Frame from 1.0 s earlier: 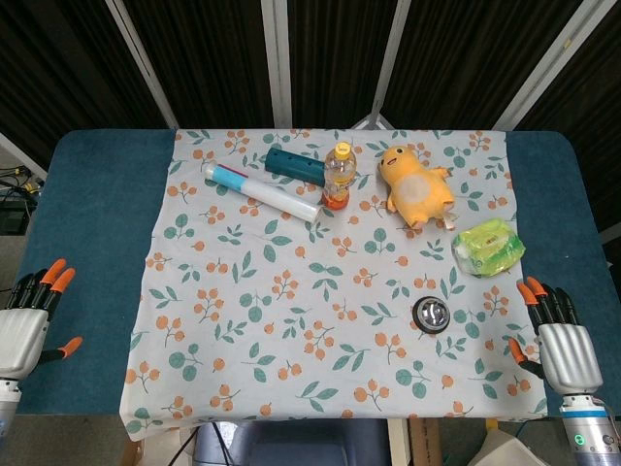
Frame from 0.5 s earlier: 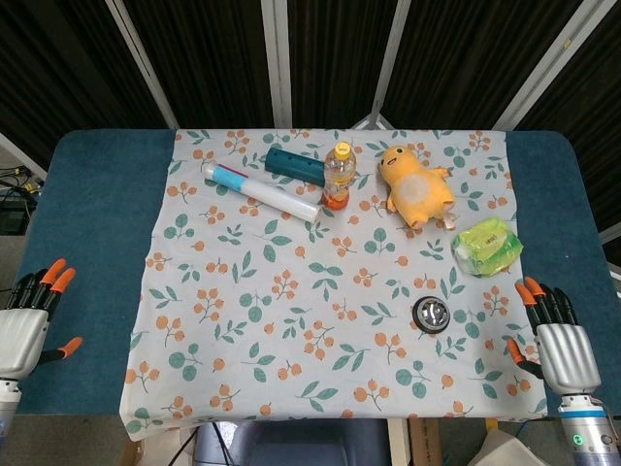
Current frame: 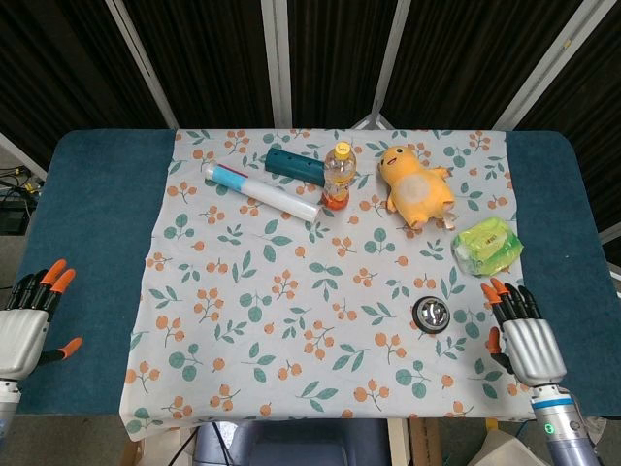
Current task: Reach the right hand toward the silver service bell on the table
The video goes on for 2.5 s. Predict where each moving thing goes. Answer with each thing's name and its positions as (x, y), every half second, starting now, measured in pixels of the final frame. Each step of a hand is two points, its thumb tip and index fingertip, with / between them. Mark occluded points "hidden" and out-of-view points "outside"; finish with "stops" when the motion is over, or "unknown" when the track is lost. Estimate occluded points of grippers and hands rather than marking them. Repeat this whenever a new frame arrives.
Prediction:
right robot hand: (495, 328)/(482, 284) (450, 339)/(432, 302) (451, 338)/(434, 303) (453, 340)/(434, 304) (456, 345)/(435, 306) (465, 334)/(454, 289)

